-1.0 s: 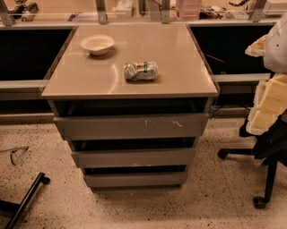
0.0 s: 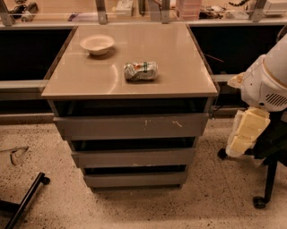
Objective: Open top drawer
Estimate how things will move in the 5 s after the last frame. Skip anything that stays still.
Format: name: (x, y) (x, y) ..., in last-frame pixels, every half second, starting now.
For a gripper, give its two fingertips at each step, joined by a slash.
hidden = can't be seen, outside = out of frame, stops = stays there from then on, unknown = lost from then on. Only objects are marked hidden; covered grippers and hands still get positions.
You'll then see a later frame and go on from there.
robot gripper: (229, 83)/(232, 154) (223, 87)/(227, 155) (204, 97)/(210, 159) (186, 110)/(192, 163) (178, 116)/(184, 165) (176, 116)/(182, 166) (174, 117)/(180, 167) (171, 116)/(177, 166) (170, 112)/(174, 162) (168, 108)/(173, 156) (166, 106)/(171, 152)

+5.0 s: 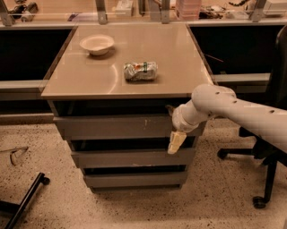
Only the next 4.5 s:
gray top drawer: (131, 121) (131, 121) (131, 121) (131, 126) (131, 134) (131, 134) (131, 134) (131, 137) (130, 142) (130, 144)
robot gripper: (166, 106)/(171, 152) (167, 107)/(171, 153) (167, 107)/(172, 154) (165, 116)/(171, 166) (165, 126)/(172, 177) (166, 128)/(172, 179) (165, 132)/(172, 184) (168, 140)/(173, 196) (174, 150)/(178, 213) (176, 156)/(180, 220)

